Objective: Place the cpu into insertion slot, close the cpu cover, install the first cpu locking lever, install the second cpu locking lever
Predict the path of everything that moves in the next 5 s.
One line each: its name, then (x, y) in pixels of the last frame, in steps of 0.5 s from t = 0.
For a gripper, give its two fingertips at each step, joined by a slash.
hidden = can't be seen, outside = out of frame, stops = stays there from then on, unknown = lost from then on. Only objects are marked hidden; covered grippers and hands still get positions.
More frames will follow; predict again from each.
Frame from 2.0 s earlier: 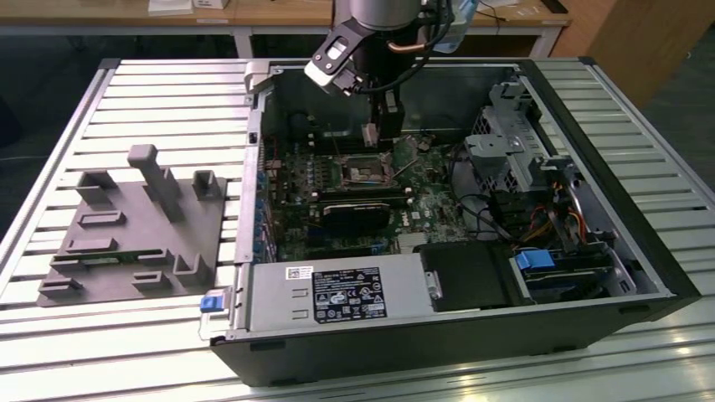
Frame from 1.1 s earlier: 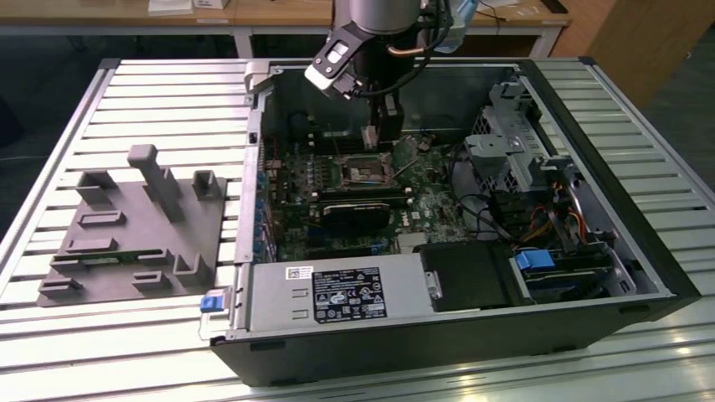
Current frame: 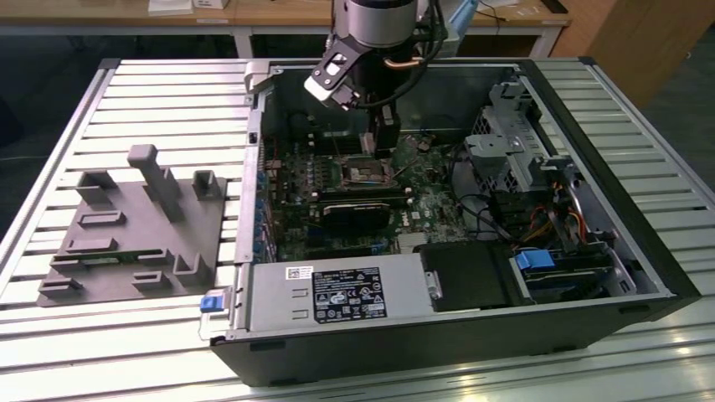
cpu chip: (374, 144) (374, 145) (374, 146) (373, 148) (372, 151) (372, 153) (371, 156) (369, 158) stops
gripper: (381, 164)/(376, 142) (381, 165)/(376, 144) (381, 166)/(376, 145) (380, 169)/(375, 148) (379, 171)/(375, 150) (379, 172)/(374, 152) (377, 174)/(372, 153) (375, 175)/(371, 155) (374, 176)/(369, 156) stops

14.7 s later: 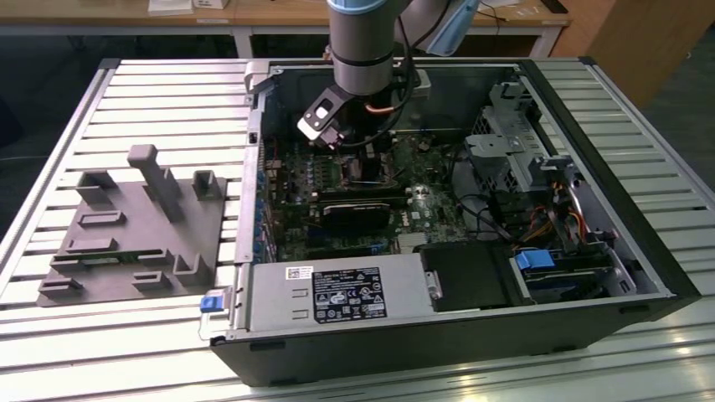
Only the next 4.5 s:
gripper: (368, 188)/(364, 165) (368, 187)/(364, 168) (368, 187)/(364, 168) (368, 188)/(364, 167) (368, 188)/(364, 165) (368, 186)/(364, 163) (369, 183)/(365, 163) (368, 178)/(366, 166) (367, 173)/(367, 170) (367, 171)/(367, 170)

